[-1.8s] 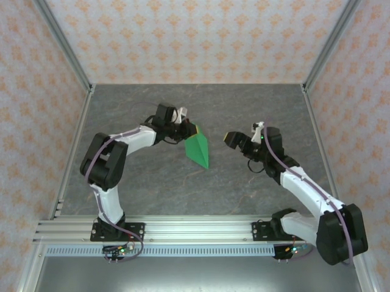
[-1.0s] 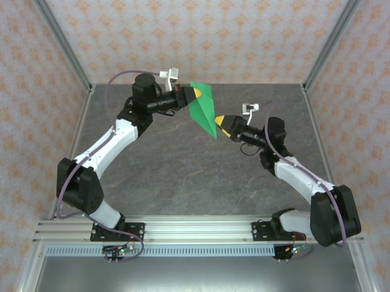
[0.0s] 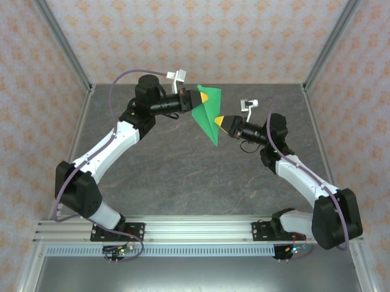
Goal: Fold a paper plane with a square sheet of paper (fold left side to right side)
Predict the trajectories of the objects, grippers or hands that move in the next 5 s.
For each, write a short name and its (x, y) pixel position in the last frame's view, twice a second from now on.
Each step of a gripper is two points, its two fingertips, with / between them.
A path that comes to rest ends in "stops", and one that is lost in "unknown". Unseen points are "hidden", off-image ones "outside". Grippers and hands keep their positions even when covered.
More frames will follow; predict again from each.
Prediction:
green folded paper: (208, 113) (211, 117) (219, 134) (210, 151) (210, 154) (211, 157) (212, 157) (212, 157) (208, 158) (207, 161) (207, 163)
robot's left gripper: (207, 98)/(208, 98) (201, 106)/(207, 104) (149, 111)/(163, 109) (134, 118)/(149, 115) (134, 121)/(150, 117) (156, 129)/(169, 127) (192, 151)/(201, 148) (202, 149)/(206, 148) (201, 151)/(201, 150) (204, 150)/(204, 150) (204, 153)/(204, 153)
robot's right gripper: (215, 120)/(216, 121) (218, 124)/(219, 125) (223, 141)/(223, 141) (210, 152)/(211, 152) (209, 162)/(210, 159) (198, 165)/(212, 155) (231, 143)/(251, 147) (236, 141)/(248, 150) (224, 145)/(231, 149) (213, 149)/(219, 151) (213, 151)/(216, 152)

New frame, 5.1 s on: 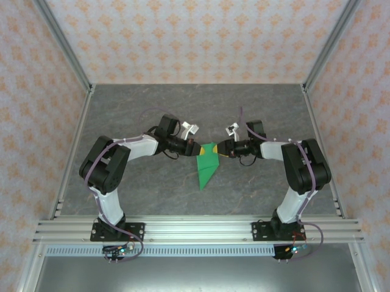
robot's left gripper: (204, 153)/(204, 153) (201, 153)/(205, 154) (181, 138)/(191, 141) (198, 166)/(208, 173) (204, 168)/(213, 175) (202, 172)/(208, 177) (204, 173)/(206, 176) (205, 174)/(206, 175) (210, 169)/(210, 169) (212, 170)/(213, 171) (213, 168)/(214, 168)
robot's right gripper: (213, 151)/(215, 152) (215, 154)/(215, 154) (216, 152)/(216, 152) (215, 150)/(215, 150) (215, 152)/(215, 152) (215, 152)/(215, 152) (215, 153)/(215, 153) (219, 143)/(224, 147) (243, 131)/(256, 138) (236, 154)/(248, 161) (219, 156)/(230, 162)

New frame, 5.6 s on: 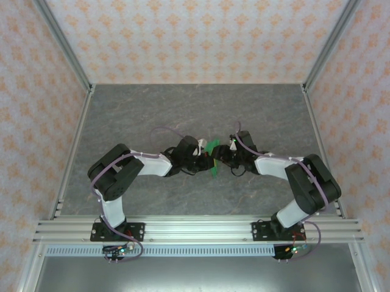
robot's left gripper: (215, 165)/(215, 165) (215, 167)/(215, 167) (215, 167)/(216, 167) (216, 167)/(216, 167) (215, 167)/(217, 167) (212, 168)/(216, 166) (202, 158)/(206, 155) (207, 158)/(210, 155) (209, 157)/(212, 155) stops

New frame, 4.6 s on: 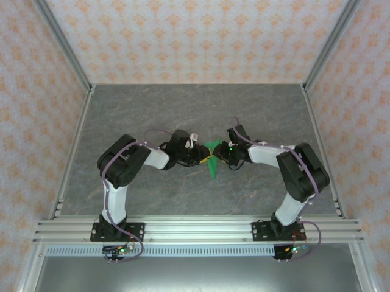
robot's right gripper: (214, 155)/(220, 159) (214, 155)/(220, 159) (214, 155)/(220, 159) (217, 145)/(227, 153) (210, 134)/(224, 145) (207, 132)/(220, 143) (205, 133)/(219, 143) (204, 135)/(220, 144) stops

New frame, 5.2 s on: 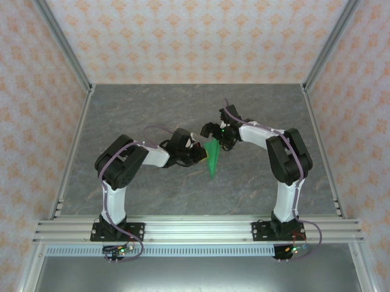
robot's right gripper: (203, 136)/(220, 144) (203, 136)/(220, 144) (203, 136)/(220, 144) (204, 131)/(220, 139) (208, 140)/(211, 142) (210, 149)/(211, 149) (212, 153)/(212, 153) (213, 154)/(213, 154) stops

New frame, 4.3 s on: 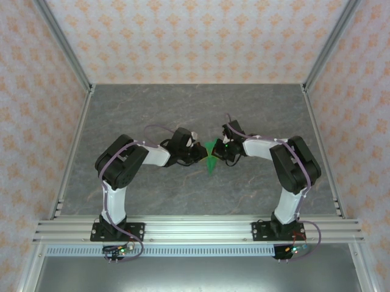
robot's left gripper: (207, 156)/(207, 155) (201, 156)/(203, 155) (216, 164)/(216, 164) (215, 167)/(215, 167) (214, 170)/(214, 170) stops

